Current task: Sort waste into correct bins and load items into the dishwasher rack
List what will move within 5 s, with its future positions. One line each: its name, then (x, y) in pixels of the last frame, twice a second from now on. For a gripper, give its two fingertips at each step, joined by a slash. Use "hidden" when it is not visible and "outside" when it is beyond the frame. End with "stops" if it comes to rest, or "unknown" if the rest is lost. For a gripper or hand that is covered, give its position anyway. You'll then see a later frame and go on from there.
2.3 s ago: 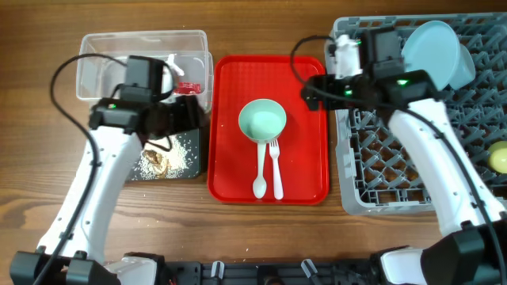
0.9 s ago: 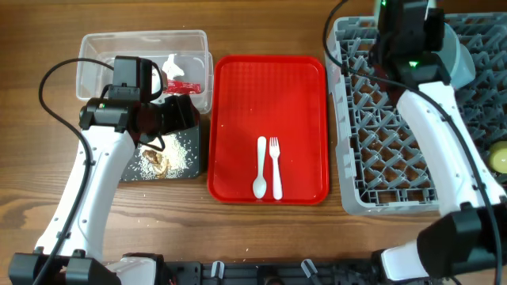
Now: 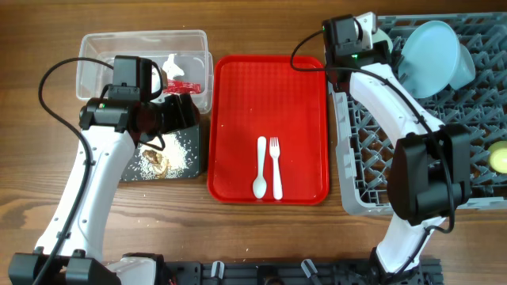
mint green bowl: (374, 48) (368, 56) (361, 63) (356, 69) stops
white plastic fork: (276, 168) (276, 168) (276, 168) (284, 165) (323, 152) (363, 140) hidden hidden (353, 131) stops
robot's left gripper: (165, 124)/(197, 113) (165, 125)/(198, 113) (164, 125)/(199, 113) (164, 125)/(199, 113) (164, 125)/(199, 113) (164, 125)/(199, 113) (164, 125)/(199, 113) (132, 136)/(168, 118) (123, 139)/(159, 118) stops
robot's right gripper: (387, 58)/(387, 58) (348, 72)/(370, 69) (277, 141)/(296, 139) (277, 166)/(288, 166) (297, 147)/(299, 147) (371, 124)/(374, 124) (355, 130)/(373, 131) (275, 145)/(295, 142) (257, 183)/(276, 181) (261, 189)/(280, 188) (264, 188)/(277, 187)

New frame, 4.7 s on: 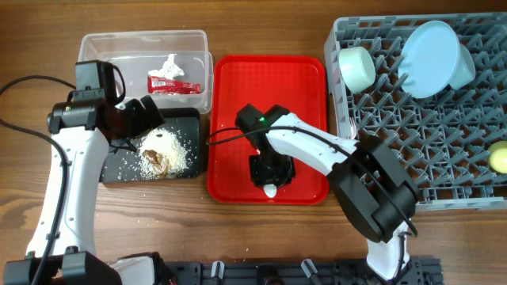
white plastic spoon: (265, 168) (265, 168) (288, 135) (352, 115) (355, 127) stops
robot's left gripper: (123, 139)/(159, 118) (123, 139)/(159, 118) (123, 139)/(159, 118) (123, 139)/(159, 118) (127, 134)/(162, 114) (154, 156)/(194, 148) (141, 167)/(183, 163) (139, 170)/(182, 166) stops
robot's right gripper: (263, 188)/(277, 187) (266, 188)/(277, 187) (291, 150)/(303, 150) (356, 141)/(368, 142) (342, 114)/(373, 117) (326, 117)/(364, 116) (345, 149)/(387, 141) (342, 147)/(384, 140) (352, 149)/(398, 137) (345, 150)/(387, 142) (346, 150)/(388, 142)

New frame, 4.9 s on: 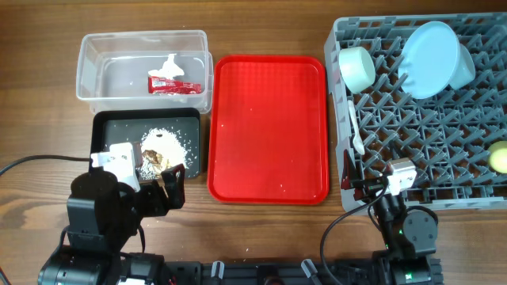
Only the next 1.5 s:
robot's left gripper: (139, 171)/(182, 167) (134, 169)/(178, 166) (140, 145)/(181, 147) (147, 150)/(187, 154)

